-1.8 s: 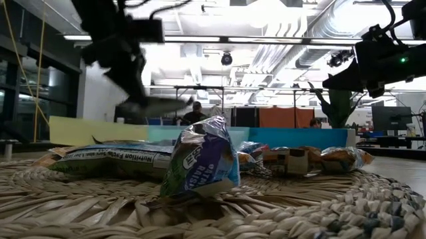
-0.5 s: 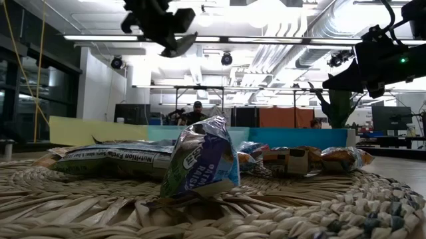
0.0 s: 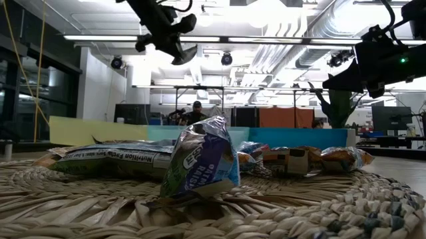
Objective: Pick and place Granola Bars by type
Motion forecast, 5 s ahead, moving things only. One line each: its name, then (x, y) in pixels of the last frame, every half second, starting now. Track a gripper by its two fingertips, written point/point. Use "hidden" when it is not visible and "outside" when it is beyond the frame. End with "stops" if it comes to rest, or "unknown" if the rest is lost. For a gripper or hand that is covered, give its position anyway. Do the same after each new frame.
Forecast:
silver-wrapped granola bar: (186, 56) (182, 79) (175, 101) (168, 123) (169, 133) hidden hidden hidden hidden hidden hidden
robot's left gripper: (182, 58)/(183, 58) (182, 80)/(183, 79) (178, 119)/(179, 119) (167, 125)/(169, 125) (163, 126)/(176, 125) (192, 108)/(200, 104) (177, 67)/(181, 59) (134, 66)/(135, 54) (110, 61)/(93, 51) (98, 81)/(68, 77) (88, 124)/(50, 127)

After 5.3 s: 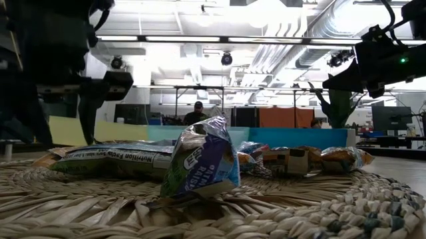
brown and silver granola bar: (103, 152) (103, 152) (100, 153) (101, 153) (125, 125) hidden hidden hidden hidden hidden hidden
orange and silver granola bar: (212, 154) (212, 154) (198, 152) (196, 151) (193, 150) stops
green and purple oatmeal raisin bar: (202, 159) (202, 159) (236, 163) (243, 163) (253, 164) (256, 165) stops
green granola bar with nutrition label: (120, 161) (120, 161) (138, 163) (145, 163) (156, 162) stops
orange and brown granola bar: (313, 161) (313, 161) (325, 161) (329, 161) (334, 161) stops
round woven placemat: (200, 198) (200, 198) (209, 199) (212, 199) stops
robot's left gripper: (88, 141)/(51, 147) (105, 145)/(72, 153) (97, 160)/(58, 168) (95, 161)/(76, 166) (122, 133)/(107, 137) (158, 42)/(147, 41) outside outside outside outside (253, 13)/(258, 9)

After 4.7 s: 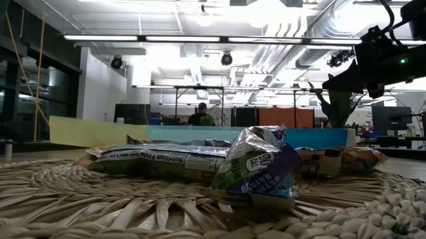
brown and silver granola bar: hidden (253, 36) (256, 86) (259, 121) hidden hidden hidden hidden hidden hidden hidden
robot's left gripper: outside (254, 33)/(259, 31) (256, 90)/(262, 88) (261, 126)/(267, 123) (264, 127)/(270, 124) (262, 128)/(278, 120) (277, 91)/(293, 80) (246, 84)/(257, 75) (222, 48)/(229, 39) (180, 68)/(186, 57) (176, 93)/(174, 82)

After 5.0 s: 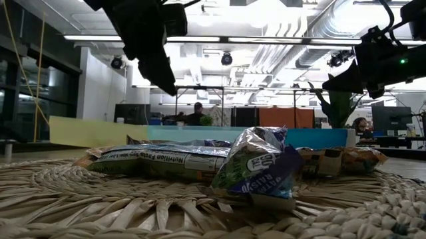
orange and silver granola bar: (190, 151) (190, 151) (190, 151) (190, 151) (190, 151) (190, 151) (190, 151) (202, 135) (232, 96) (254, 39) (255, 7)
robot's left gripper: (176, 93)/(174, 82) (183, 113)/(181, 107) (183, 125)/(180, 124) (183, 148)/(178, 151) (181, 155)/(175, 160) (178, 157)/(175, 159) (178, 157)/(176, 158) (178, 153)/(177, 155) (212, 106)/(212, 107) (250, 54)/(252, 49) (247, 23)/(245, 13)

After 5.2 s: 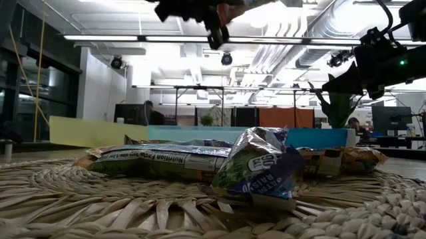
orange and silver granola bar: (252, 5) (197, 3) (141, 2) (106, 52) (90, 104) (83, 123) (80, 129) (77, 135) (75, 137) stops
robot's left gripper: (245, 11)/(243, 2) outside outside (110, 46)/(116, 47) (91, 111)/(98, 111) (82, 128)/(89, 128) (76, 135)/(83, 135) (75, 135)/(82, 135) (72, 134)/(90, 134) (88, 119)/(105, 115) (142, 67)/(149, 53)

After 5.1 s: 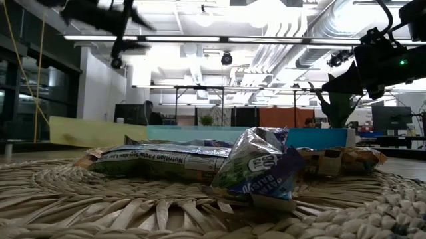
robot's left gripper: (151, 49)/(157, 34) outside outside outside outside (263, 37)/(286, 10) (250, 54)/(279, 36) (240, 100)/(274, 88) (253, 131)/(288, 120) (236, 139)/(270, 133) (242, 140)/(276, 132)

